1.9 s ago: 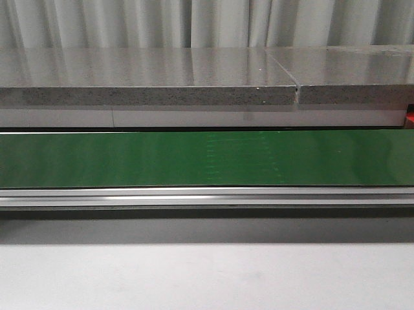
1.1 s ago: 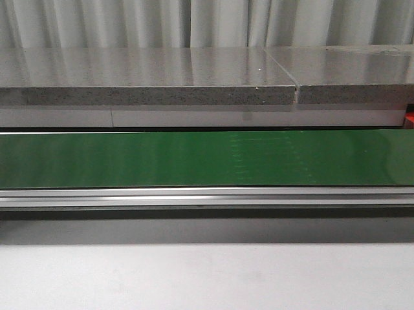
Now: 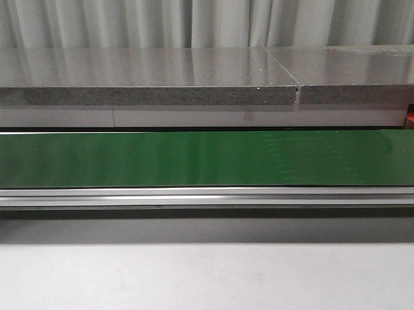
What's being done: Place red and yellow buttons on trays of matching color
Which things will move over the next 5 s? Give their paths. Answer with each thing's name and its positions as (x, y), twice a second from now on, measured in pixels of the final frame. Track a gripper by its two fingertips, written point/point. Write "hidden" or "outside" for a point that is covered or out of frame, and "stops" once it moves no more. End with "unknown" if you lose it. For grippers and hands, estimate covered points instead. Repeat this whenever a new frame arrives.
yellow push button: hidden hidden hidden (1, 143) (6, 140) (18, 136) (35, 136) (54, 136) (72, 136) (91, 135) (113, 135)

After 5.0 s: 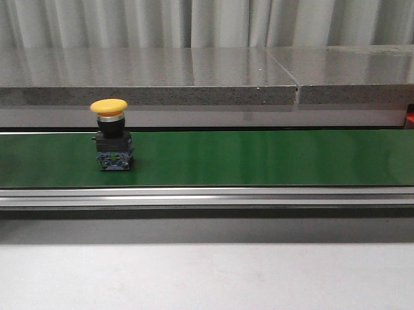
yellow push button: (113, 135) (132, 135) (148, 135) (168, 134) (185, 134) (203, 134) (222, 134) (243, 133) (263, 133) (274, 130) hidden
red push button: hidden hidden hidden hidden hidden hidden (25, 132) (44, 131) (63, 131) (82, 130) (99, 130)
robot's right gripper: outside outside outside outside outside outside outside (302, 46)/(348, 49) (264, 93)/(305, 94) (271, 113)/(294, 112) (300, 69)/(324, 70)

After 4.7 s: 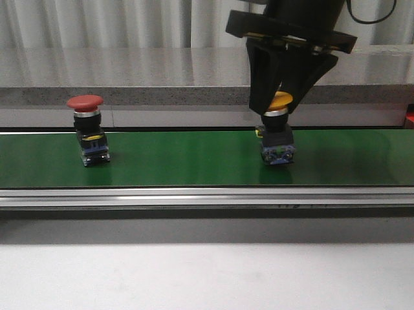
red push button: (89, 130) (106, 130) (123, 130) (141, 130) (159, 130) (177, 130) (197, 130) (214, 129) (230, 129) (248, 129) (264, 128)
robot's right gripper: (271, 110)/(295, 109) (343, 40)/(369, 42) outside outside outside outside outside outside (398, 33)/outside (307, 76)/(347, 72) (256, 112)/(291, 108)

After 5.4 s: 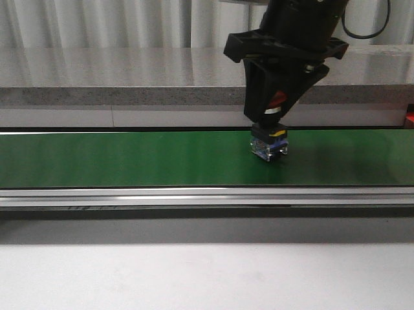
red push button: (270, 126) (340, 63) hidden hidden hidden hidden hidden hidden hidden hidden hidden
robot's right gripper: (265, 116)/(287, 112) (370, 45)/(395, 46) outside outside outside outside outside outside outside outside outside

